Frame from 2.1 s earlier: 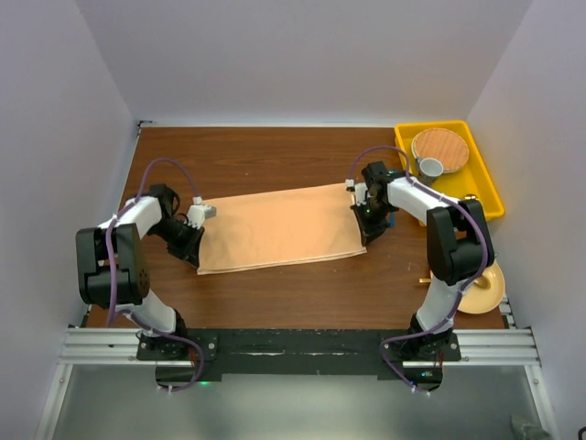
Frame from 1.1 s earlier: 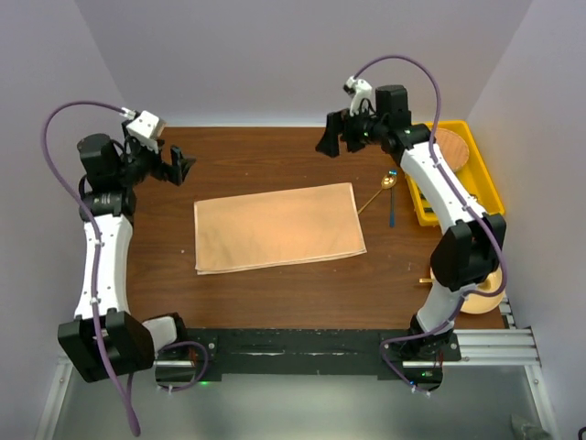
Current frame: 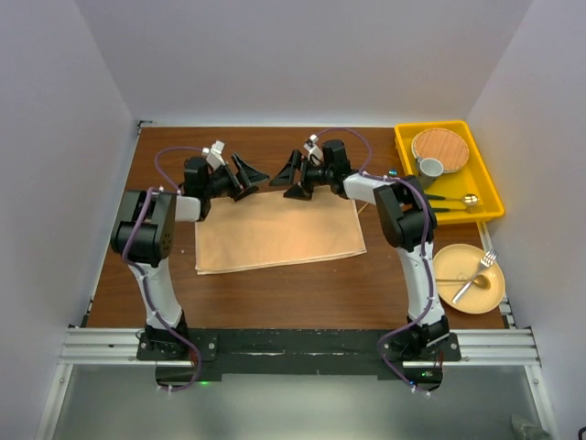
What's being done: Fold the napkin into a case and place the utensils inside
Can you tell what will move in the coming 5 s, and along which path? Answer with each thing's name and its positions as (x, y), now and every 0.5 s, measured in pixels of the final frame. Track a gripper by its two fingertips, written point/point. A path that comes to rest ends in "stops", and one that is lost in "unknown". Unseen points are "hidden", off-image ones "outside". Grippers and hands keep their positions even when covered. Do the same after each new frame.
robot's left gripper: (258, 188)/(268, 177) (249, 194)/(255, 180) (222, 195)/(225, 179) (231, 182)/(236, 171) (230, 198)/(238, 183) (230, 201)/(238, 187) (229, 201)/(239, 187) (229, 201)/(239, 187) (229, 200)/(239, 186) (228, 200)/(238, 186) (241, 179)/(250, 167)
robot's right gripper: (270, 184)/(283, 195) (272, 187)/(285, 198) (274, 188)/(287, 198) (266, 192)/(280, 201) (250, 174)/(261, 185) (251, 183)/(261, 197) (274, 178)/(281, 194) (295, 174)/(301, 190) (311, 174)/(317, 190) (316, 174)/(322, 189) (310, 164)/(319, 177)

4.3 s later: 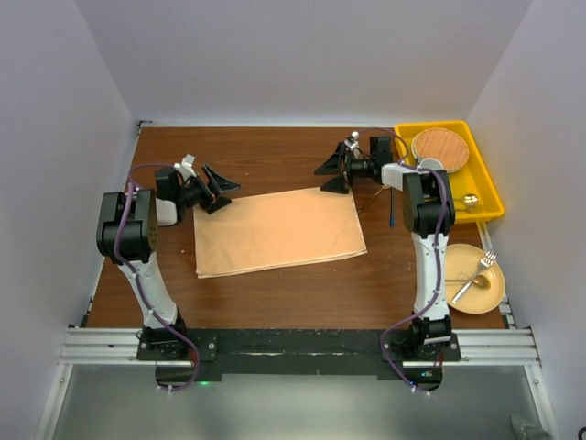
robot's left gripper: (229, 200)/(239, 186) (230, 194)/(239, 180) (283, 172)/(292, 161) (308, 187)/(317, 175) (288, 189)/(295, 174) (238, 196)/(245, 180) (211, 197)/(217, 182) (227, 187)/(235, 177) (223, 209)/(233, 195) stops
robot's right gripper: (316, 175)/(322, 190) (314, 170)/(322, 184) (320, 169)/(322, 171) (323, 186)/(323, 187) (325, 188)/(325, 188) (325, 188)/(325, 188) (321, 189)/(322, 189) (271, 162)/(282, 170) (234, 178)/(245, 191) (258, 180)/(267, 197) (298, 170)/(306, 187)

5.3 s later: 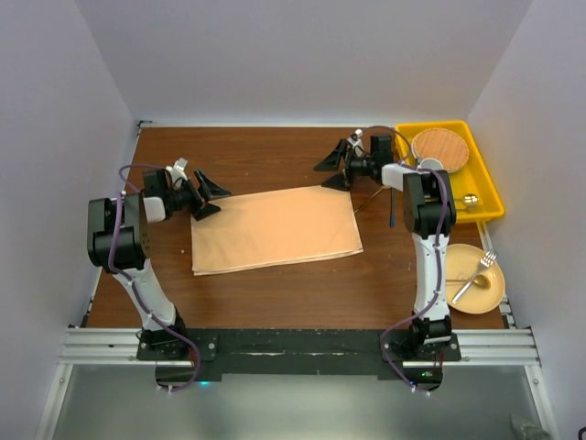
peach cloth napkin: (275, 230) (264, 223) (264, 223) (264, 223) (248, 222) (244, 222) (244, 222) (244, 222) (245, 222) (249, 223) (252, 223)
robot's left gripper: (219, 208)/(229, 194) (207, 189)/(223, 179) (191, 180)/(213, 182) (202, 230)/(214, 235) (179, 228)/(192, 232) (157, 201)/(172, 204) (161, 209)/(173, 210) (165, 211)/(172, 212) (169, 211)/(169, 211) (187, 207)/(187, 207) (240, 205)/(240, 205)
robot's right gripper: (315, 170)/(323, 185) (309, 173)/(316, 183) (310, 189)/(314, 188) (309, 231)/(310, 230) (292, 247)/(293, 247) (277, 236)/(279, 235) (306, 227)/(307, 226) (310, 239)/(312, 238) stops

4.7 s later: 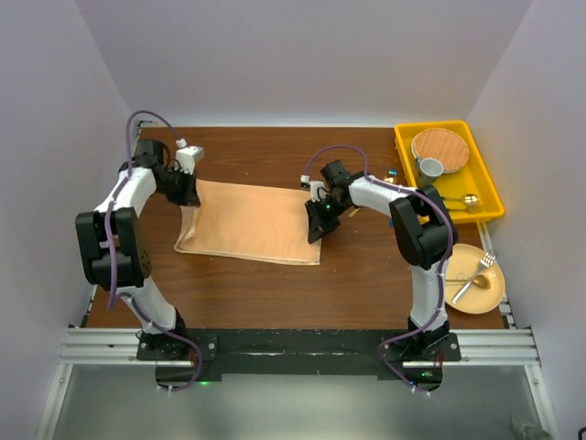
peach cloth napkin: (251, 223) (252, 223) (253, 224) (254, 225) (255, 225) (262, 224) stops
robot's left gripper: (200, 204)/(200, 204) (248, 204)/(248, 204) (192, 194)/(202, 196) (183, 215)/(197, 219) (210, 218)/(210, 218) (236, 203)/(236, 203) (241, 193)/(241, 193) (254, 203)/(254, 203) (234, 195)/(242, 193) (237, 206)/(248, 221) (239, 228)/(243, 236)

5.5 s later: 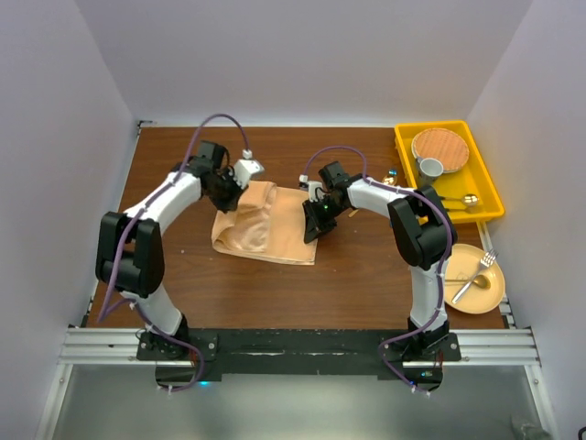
robot's left gripper: (236, 208)/(236, 208) (211, 208)/(218, 208) (218, 193)/(228, 198) (226, 208)/(236, 214) (244, 216)/(244, 216) (244, 227)/(250, 236) (255, 207)/(264, 212) (259, 218)/(267, 224) (262, 221)/(262, 221) (269, 212)/(269, 212) (269, 217)/(275, 220)

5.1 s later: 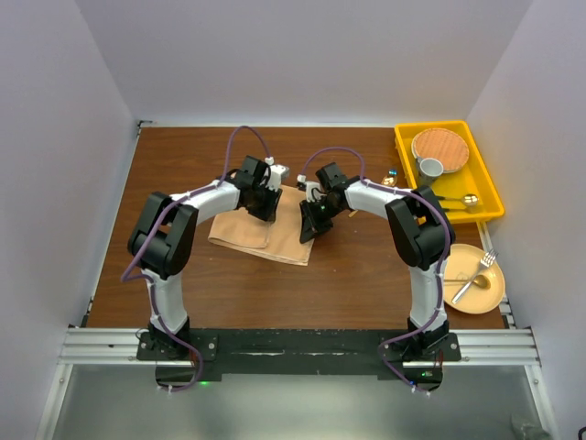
peach cloth napkin: (266, 220) (266, 219) (266, 219) (266, 219) (266, 218) (265, 218) (264, 219) (267, 222) (271, 226) stops
robot's left gripper: (269, 217)/(275, 219) (271, 216)/(272, 216) (271, 216)/(273, 217) (271, 215)/(278, 219) (270, 214)/(273, 217) (269, 216)/(269, 216) (266, 217)/(266, 218) (270, 213)/(270, 213) (284, 221)/(284, 221) (299, 230)/(299, 230) (306, 233)/(306, 233)
robot's right gripper: (301, 242)/(302, 242) (301, 242)/(302, 242) (308, 238)/(309, 238) (314, 242)/(315, 242) stops

